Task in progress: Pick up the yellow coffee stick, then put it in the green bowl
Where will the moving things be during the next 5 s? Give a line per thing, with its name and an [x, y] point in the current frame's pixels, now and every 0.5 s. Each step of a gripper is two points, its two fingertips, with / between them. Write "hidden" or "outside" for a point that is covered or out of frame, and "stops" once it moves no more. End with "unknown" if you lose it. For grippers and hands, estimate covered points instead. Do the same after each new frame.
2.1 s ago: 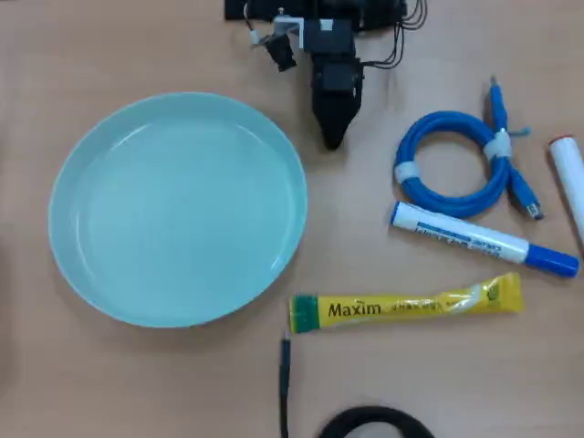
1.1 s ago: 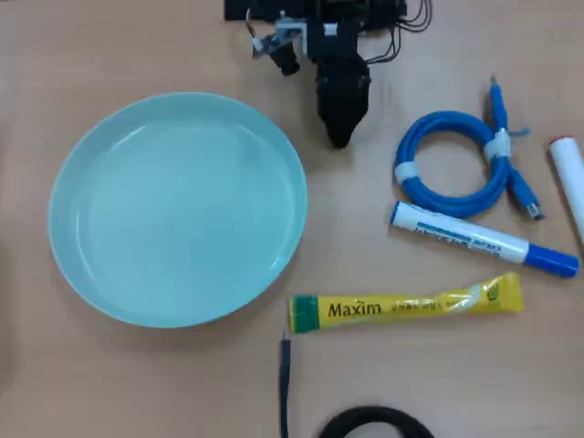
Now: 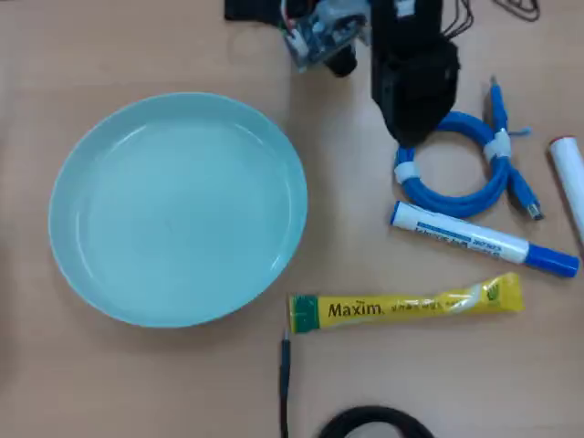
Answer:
yellow coffee stick: [407, 306] [407, 306] [407, 306] [407, 306] [407, 306] [408, 306] [410, 306] [413, 295] [423, 267] [444, 235] [422, 230]
gripper: [410, 154]/[409, 152] [422, 211]/[420, 207] [396, 299]/[389, 268] [393, 319]/[386, 287] [408, 331]/[399, 300] [413, 330]/[407, 310] [413, 322]/[412, 318] [410, 301]/[410, 297] [423, 279]/[423, 276] [441, 251]/[440, 248] [434, 252]/[433, 249]

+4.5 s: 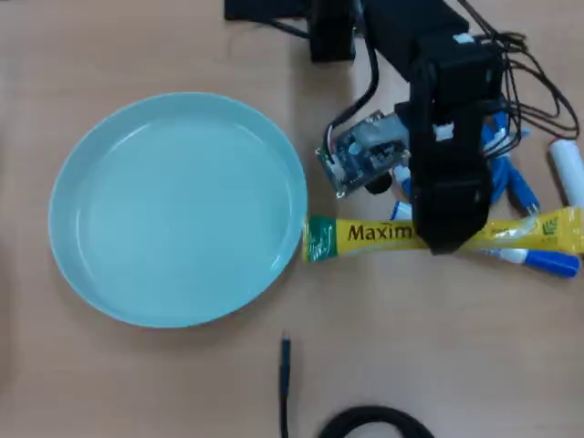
yellow coffee stick: [444, 235] [422, 230] [366, 207] [288, 177] [219, 154] [201, 157] [199, 176] [198, 191] [194, 202] [191, 213] [192, 213]
gripper: [441, 251]/[440, 248] [434, 252]/[433, 249] [364, 222]/[364, 220] [272, 194]/[274, 192] [204, 163]/[207, 162] [190, 167]/[192, 166] [180, 188]/[182, 187] [189, 204]/[194, 202] [191, 215]/[197, 213] [159, 227]/[198, 211] [153, 220]/[203, 199]

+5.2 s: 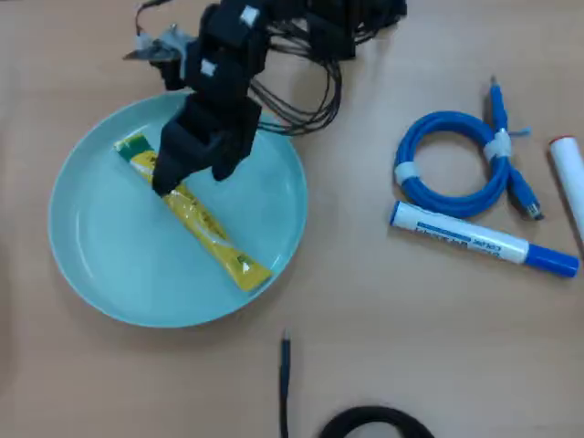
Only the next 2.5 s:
gripper: [159, 199]/[210, 179] [257, 181]/[287, 166] [321, 163]/[333, 140] [328, 155]/[333, 132] [334, 153]/[337, 129] [334, 153]/[337, 129]

